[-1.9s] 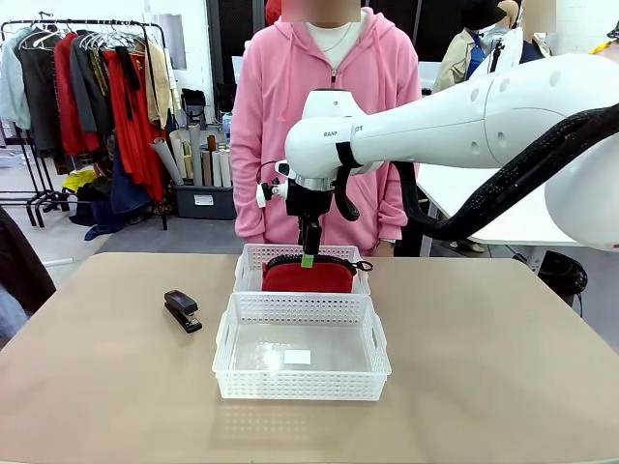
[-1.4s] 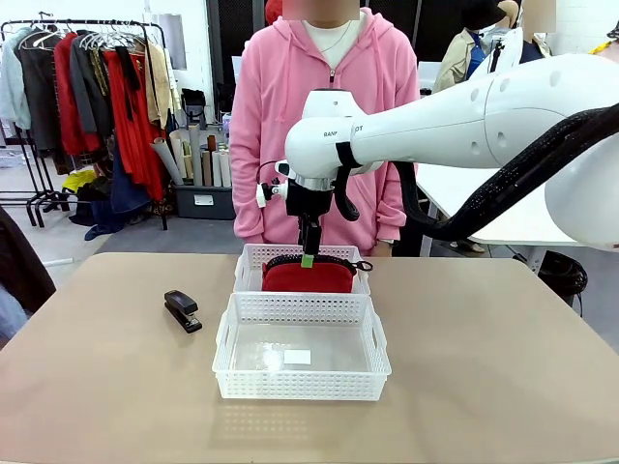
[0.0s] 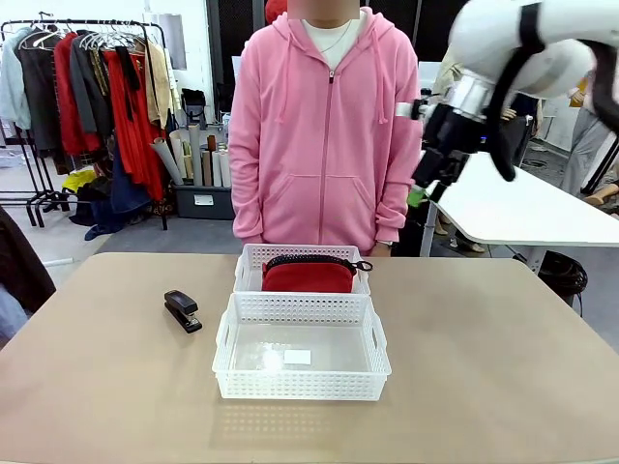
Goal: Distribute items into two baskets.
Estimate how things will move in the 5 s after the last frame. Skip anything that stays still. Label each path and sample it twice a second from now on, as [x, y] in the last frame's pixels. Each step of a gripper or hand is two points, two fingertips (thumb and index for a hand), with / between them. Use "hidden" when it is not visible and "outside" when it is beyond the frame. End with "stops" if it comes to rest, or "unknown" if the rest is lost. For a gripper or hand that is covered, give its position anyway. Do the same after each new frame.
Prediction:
hand on the left: outside outside outside [261, 247]/[255, 255] [257, 193]/[252, 200] [252, 139]/[250, 145] [231, 221]/[199, 237] [226, 243]/[190, 264] [226, 246]/[191, 268] [228, 245]/[193, 267] [230, 243]/[195, 265]
robot's left gripper: outside outside outside outside outside outside outside outside outside outside [21, 222]/outside
robot's right gripper: [433, 202]/[411, 204] [493, 215]/[471, 214] [524, 238]/[503, 235] [554, 256]/[538, 255] [570, 268]/[561, 269] [570, 258]/[563, 260] [564, 251]/[557, 252] stops

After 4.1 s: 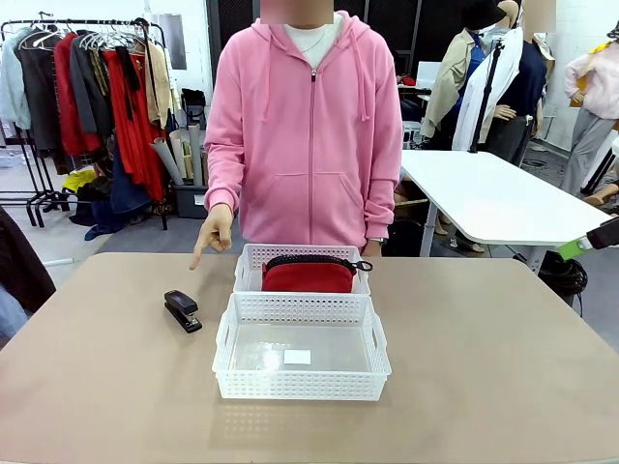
hand on the left: [226, 246]/[192, 269] [229, 245]/[194, 267] [231, 243]/[196, 264] [233, 244]/[199, 265] [235, 245]/[202, 267] [234, 244]/[201, 265] [232, 242]/[199, 263] stops
hand on the right: [364, 265]/[368, 275] [366, 265]/[371, 275] [369, 266]/[374, 275] [373, 266]/[378, 276] [377, 267]/[382, 277] [379, 268]/[384, 277] stops
robot's left gripper: outside outside [32, 224]/outside [85, 225]/[43, 236] [123, 235]/[76, 247] [151, 255]/[104, 268] [171, 266]/[126, 282] [187, 272]/[145, 290] [197, 285]/[157, 303] [194, 294]/[154, 312] [195, 301]/[155, 319]

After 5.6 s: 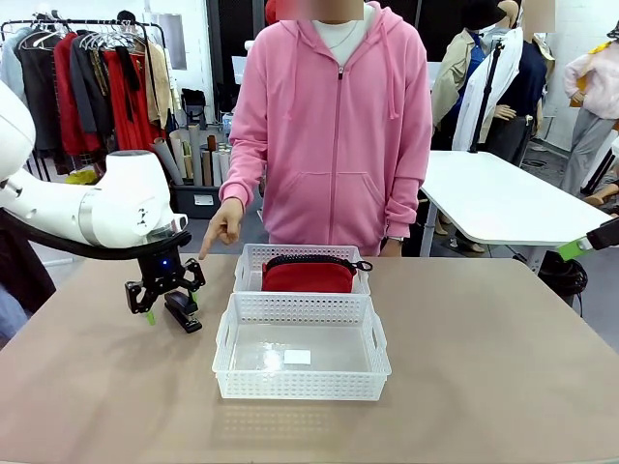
black stapler: [183, 311] [183, 311] [183, 311] [182, 310] [179, 309] [178, 307] [178, 307] [178, 307] [176, 277] [138, 249] [99, 248]
hand on the left: [233, 239]/[200, 259] [237, 236]/[209, 253] [241, 233]/[219, 248] [248, 239]/[232, 251] [262, 258]/[252, 268] [269, 270]/[264, 278] stops
robot's left gripper: [194, 306]/[153, 323] [194, 306]/[154, 322] [194, 305]/[154, 322] [190, 309]/[165, 320] [183, 320]/[176, 323] [180, 319]/[180, 319] [180, 319]/[180, 319] [181, 319]/[181, 319] [188, 294]/[188, 294] [139, 258]/[139, 258] [97, 266]/[97, 266]

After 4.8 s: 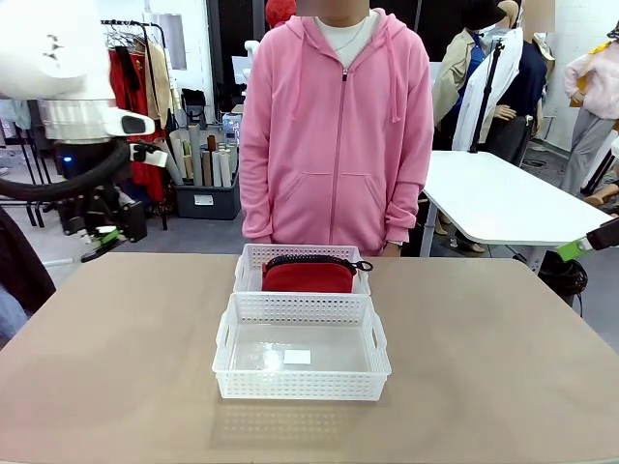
black stapler: [107, 242] [91, 255] [92, 255] [92, 255] [92, 255] [92, 255] [118, 268] [150, 284] [177, 296] [208, 302] [244, 309]
hand on the left: [270, 270]/[264, 278] [270, 269]/[264, 278] [283, 259]/[276, 271] [308, 228]/[295, 249] [308, 236]/[292, 265] [305, 238]/[289, 269] [305, 239]/[290, 271] [305, 240]/[290, 273] [306, 243]/[289, 277] [308, 245]/[290, 278] [311, 245]/[293, 278]
hand on the right: [381, 269]/[386, 278] [380, 269]/[384, 278] [376, 268]/[381, 278] [371, 265]/[376, 275] [363, 262]/[368, 271] [362, 261]/[367, 271] [362, 262]/[367, 272] [363, 263]/[368, 273] [367, 266]/[372, 275] [373, 267]/[378, 277] [377, 268]/[382, 277]
robot's left gripper: [110, 257]/[110, 257] [95, 270]/[95, 270] [95, 270]/[95, 270] [95, 270]/[95, 270] [95, 270]/[95, 270] [95, 270]/[95, 270] [105, 274]/[105, 274] [142, 302]/[142, 302] [173, 319]/[173, 319] [197, 326]/[197, 326] [241, 326]/[241, 326]

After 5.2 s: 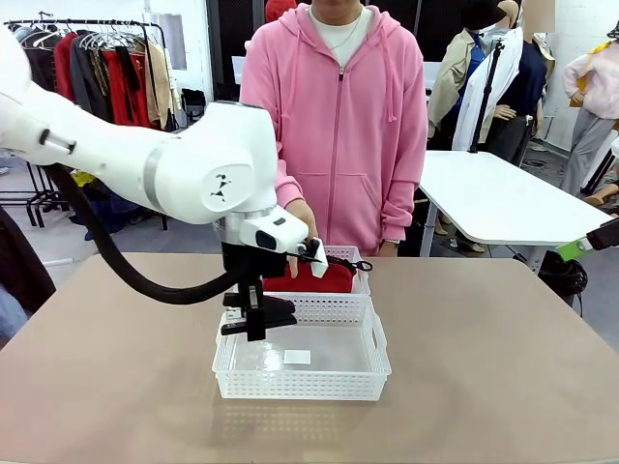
black stapler: [259, 314] [283, 323] [291, 323] [295, 335] [297, 345] [296, 359] [297, 365] stops
robot's left gripper: [254, 333]/[254, 333] [278, 343]/[278, 343] [285, 340]/[285, 340] [290, 352]/[290, 352] [291, 356]/[291, 356] [290, 365]/[290, 348] [291, 369]/[291, 339] [289, 367]/[288, 336] [296, 345]/[294, 316] stops

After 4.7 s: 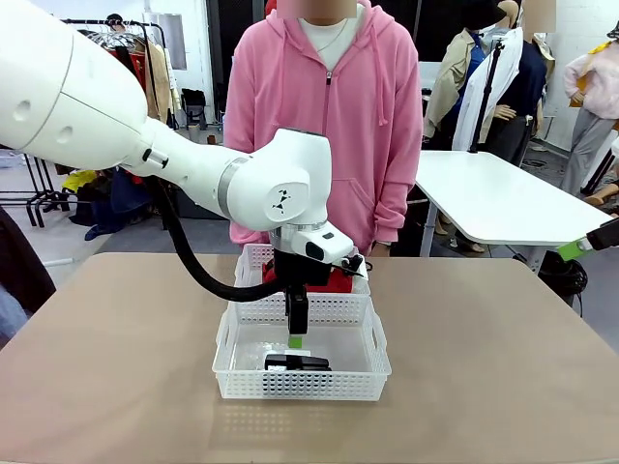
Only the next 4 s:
robot's left gripper: [296, 346]/[294, 317] [296, 346]/[294, 317] [298, 340]/[295, 311] [276, 249]/[263, 229] [217, 213]/[197, 202] [145, 210]/[122, 203] [107, 227]/[89, 225] [95, 232]/[81, 232] [95, 234]/[80, 234]

